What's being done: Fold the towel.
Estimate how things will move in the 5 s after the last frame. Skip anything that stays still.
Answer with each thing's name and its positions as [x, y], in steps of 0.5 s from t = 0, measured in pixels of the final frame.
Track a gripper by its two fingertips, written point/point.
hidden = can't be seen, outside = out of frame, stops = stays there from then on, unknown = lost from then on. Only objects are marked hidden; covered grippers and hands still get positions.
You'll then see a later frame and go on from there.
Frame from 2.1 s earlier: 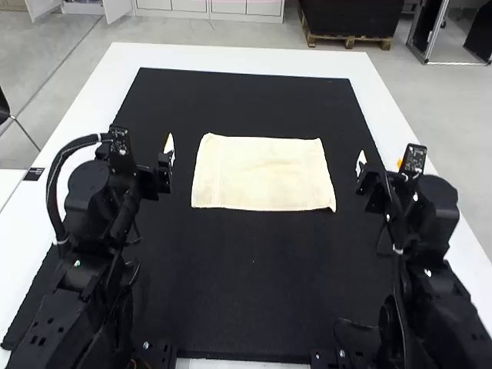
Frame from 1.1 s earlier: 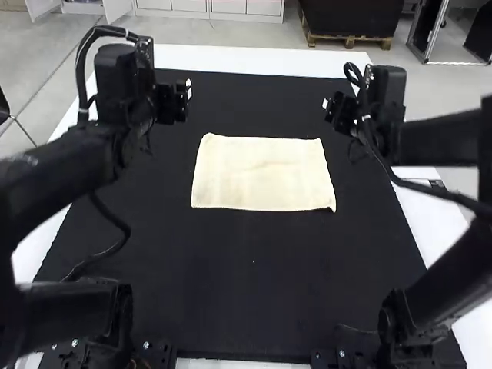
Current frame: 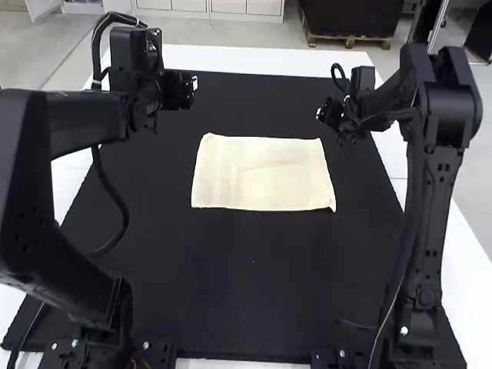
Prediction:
robot's left gripper: [163, 81]/[195, 78] [167, 85]/[198, 81] [169, 87]/[199, 83] [170, 87]/[200, 83] [171, 90]/[200, 86] [171, 102]/[200, 98] [174, 124]/[200, 119] [187, 143]/[211, 138] [195, 145]/[218, 141] [199, 144]/[216, 142] [207, 142]/[207, 142]
robot's right gripper: [319, 112]/[341, 122] [316, 123]/[337, 133] [306, 135]/[327, 144] [309, 135]/[325, 143] [323, 143]/[323, 143] [323, 143]/[323, 143] [323, 144]/[323, 144] [319, 151]/[319, 151] stops

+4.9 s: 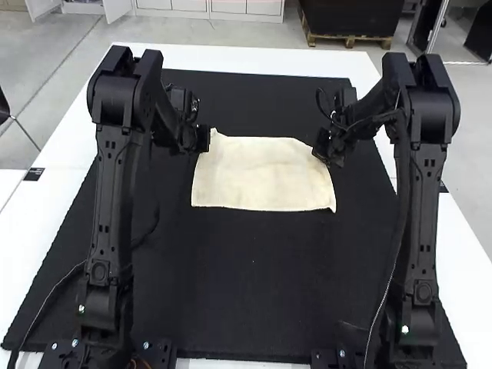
cream towel: [262, 173] [261, 175] [262, 174] [263, 176] [264, 176] [264, 178] [264, 183] [264, 189] [264, 191] stops
robot's left gripper: [207, 139]/[208, 139] [205, 148]/[205, 148] [204, 140]/[204, 140] [209, 143]/[209, 143] [207, 141]/[207, 141] [203, 155]/[203, 155] [201, 163]/[201, 163] [198, 174]/[198, 174] [196, 186]/[196, 186] [195, 188]/[195, 188] [194, 194]/[194, 194]
robot's right gripper: [316, 153]/[316, 153] [313, 157]/[313, 157] [320, 142]/[320, 142] [330, 140]/[330, 140] [333, 131]/[333, 131] [334, 149]/[334, 149] [337, 156]/[337, 156] [336, 171]/[336, 171] [336, 173]/[336, 173] [335, 177]/[335, 177] [334, 183]/[334, 183]

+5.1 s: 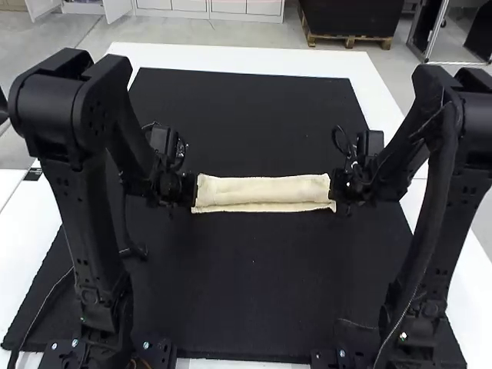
cream towel: [264, 194] [262, 193] [261, 193] [261, 193] [261, 193] [261, 193] [260, 193] [258, 193] [258, 190] [250, 187] [241, 186]
robot's left gripper: [192, 192]/[197, 192] [179, 182]/[205, 181] [175, 133]/[203, 129] [164, 97]/[195, 89] [164, 95]/[196, 88] [163, 97]/[195, 89] [147, 87]/[182, 78] [112, 84]/[154, 77] [103, 94]/[146, 89] [104, 98]/[147, 93] [104, 101]/[147, 96]
robot's right gripper: [334, 182]/[334, 182] [323, 175]/[347, 179] [332, 156]/[354, 168] [329, 167]/[348, 181] [322, 174]/[340, 189] [317, 176]/[334, 189] [322, 189]/[322, 189] [320, 189]/[320, 189] [317, 174]/[317, 174] [287, 156]/[287, 156] [255, 144]/[255, 144]

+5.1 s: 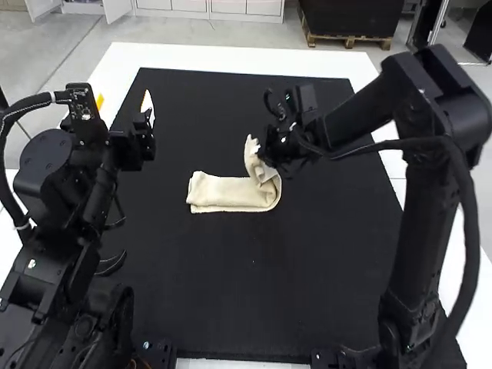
cream towel: [240, 186] [232, 188] [228, 188] [225, 190] stops
robot's right gripper: [251, 150]/[251, 150] [228, 160]/[228, 160] [216, 162]/[216, 162] [208, 169]/[208, 169] [202, 176]/[202, 176] [187, 164]/[209, 168] [188, 147]/[204, 151] [206, 141]/[206, 141] [214, 159]/[214, 159] [216, 173]/[216, 173] [216, 177]/[216, 177]

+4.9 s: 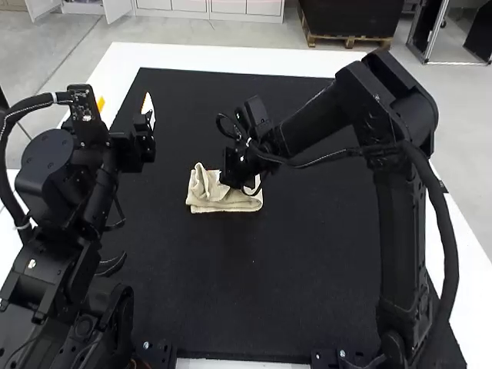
robot's right gripper: [216, 176]/[216, 176] [215, 189]/[215, 189] [209, 189]/[209, 189] [202, 188]/[202, 188] [195, 193]/[195, 193] [192, 188]/[192, 188] [188, 189]/[188, 189] [188, 190]/[188, 190] [185, 181]/[185, 181] [177, 138]/[177, 138] [202, 105]/[202, 105]

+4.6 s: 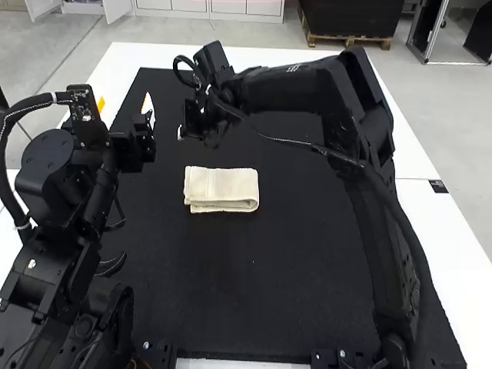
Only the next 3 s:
robot's left gripper: [105, 104]/[148, 98] [105, 104]/[148, 98] [83, 84]/[130, 75] [80, 90]/[129, 86] [110, 144]/[151, 145] [110, 158]/[151, 156] [110, 159]/[151, 157]
robot's right gripper: [177, 131]/[177, 131] [227, 68]/[227, 68] outside [428, 68]/[428, 68] [387, 141]/[387, 141] [366, 171]/[403, 176] [372, 171]/[410, 178]

